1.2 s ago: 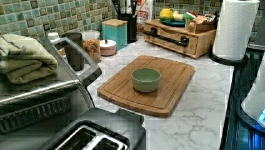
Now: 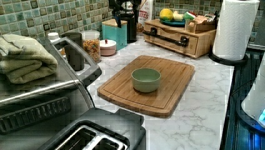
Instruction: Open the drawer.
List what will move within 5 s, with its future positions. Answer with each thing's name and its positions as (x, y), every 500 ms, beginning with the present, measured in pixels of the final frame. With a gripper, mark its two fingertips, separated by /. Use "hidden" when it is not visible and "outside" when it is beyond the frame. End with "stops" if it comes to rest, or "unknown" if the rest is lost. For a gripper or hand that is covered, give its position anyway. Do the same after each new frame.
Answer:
black robot gripper: (120, 28)/(135, 24) (131, 34)/(146, 29) (141, 37)/(155, 32) (143, 34)/(157, 28) (145, 31)/(158, 25) (148, 30)/(161, 24) (150, 31)/(163, 25) (150, 35)/(163, 28) (150, 39)/(164, 33) (153, 45)/(166, 39) (157, 51)/(170, 44)

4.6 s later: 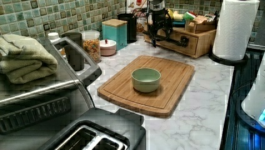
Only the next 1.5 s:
wooden drawer with black handle: (176, 38) (176, 38) (173, 39) (165, 43)
black robot gripper: (155, 47)/(168, 41) (157, 51)/(171, 45) (153, 54)/(167, 48) (142, 56)/(157, 51)

